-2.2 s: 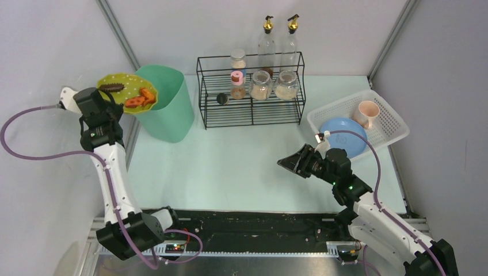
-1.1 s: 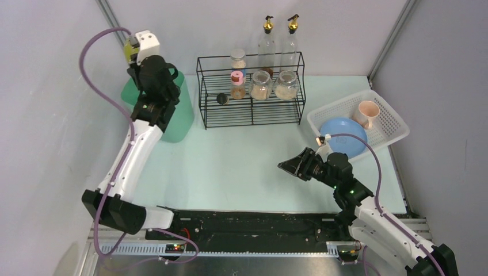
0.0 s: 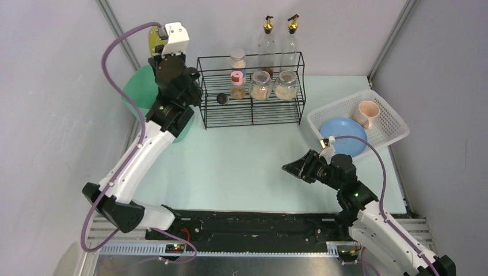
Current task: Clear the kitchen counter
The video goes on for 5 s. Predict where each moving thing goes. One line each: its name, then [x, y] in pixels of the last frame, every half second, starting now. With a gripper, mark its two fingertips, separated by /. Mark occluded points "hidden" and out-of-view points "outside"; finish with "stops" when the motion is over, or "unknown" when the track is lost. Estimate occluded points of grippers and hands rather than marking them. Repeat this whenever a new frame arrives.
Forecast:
green polka-dot plate: [160, 57] [205, 59] [247, 99] [251, 132] [253, 150] [254, 154] [254, 154] [255, 154] [261, 154] [289, 140] [326, 124]
robot's left gripper: [152, 58]/[153, 57] [183, 60]/[185, 60] [224, 97]/[225, 96] [230, 132]/[231, 132] [233, 148]/[233, 148] [233, 149]/[234, 149] [234, 150]/[234, 150] [233, 150]/[234, 150] [234, 147]/[241, 146] [232, 150]/[241, 148] [230, 152]/[240, 151]
robot's right gripper: [283, 167]/[288, 169] [286, 160]/[293, 161] [294, 150]/[304, 150] [293, 149]/[306, 148] [282, 149]/[295, 149] [275, 154]/[286, 155] [273, 153]/[278, 154] [275, 153]/[276, 153] [283, 153]/[284, 153] [309, 140]/[310, 141] [343, 134]/[344, 136]

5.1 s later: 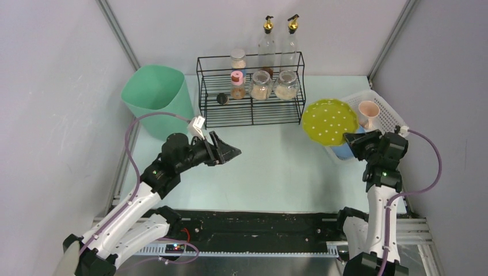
green polka-dot plate: [329, 122] [346, 127] [349, 133] [346, 133] stops
robot's left gripper: [230, 152]/[240, 151] [227, 154]/[240, 154] [226, 156]/[240, 157] [226, 159]/[239, 161] [226, 159]/[239, 161] [226, 161]/[239, 162] [226, 161]/[239, 163] [225, 161]/[238, 163] [220, 157]/[234, 160] [200, 143]/[217, 146] [171, 139]/[192, 141]
robot's right gripper: [346, 134]/[346, 136] [360, 140]/[361, 142] [362, 144]/[363, 146] [359, 142]/[360, 145] [356, 134]/[361, 144] [352, 134]/[359, 145] [353, 137]/[362, 147] [349, 128]/[359, 137] [308, 122]/[331, 127] [286, 140]/[311, 133] [293, 149]/[317, 137]

